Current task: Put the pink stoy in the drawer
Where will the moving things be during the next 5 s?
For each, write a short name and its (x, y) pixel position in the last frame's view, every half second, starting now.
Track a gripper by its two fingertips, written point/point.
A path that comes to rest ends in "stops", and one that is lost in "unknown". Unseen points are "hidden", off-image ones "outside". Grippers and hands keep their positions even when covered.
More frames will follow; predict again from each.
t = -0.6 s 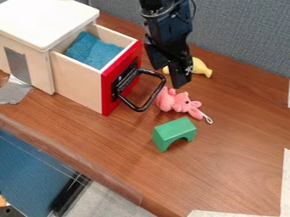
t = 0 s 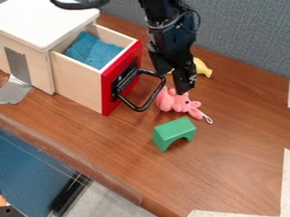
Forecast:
pink plush bunny: (179, 103) (179, 103) (179, 103) (179, 103) (179, 102) (180, 100) (187, 77) (176, 41) (143, 27) (126, 37) (108, 46)
black robot gripper: (161, 74)/(181, 94) (167, 76)/(186, 95) (173, 77)/(191, 97) (174, 82)/(190, 101) (172, 93)/(184, 105) (176, 94)/(185, 98) (180, 71)/(188, 75) (167, 37)/(174, 39) (133, 19)/(141, 22) (112, 25)/(123, 29) (92, 30)/(106, 36)

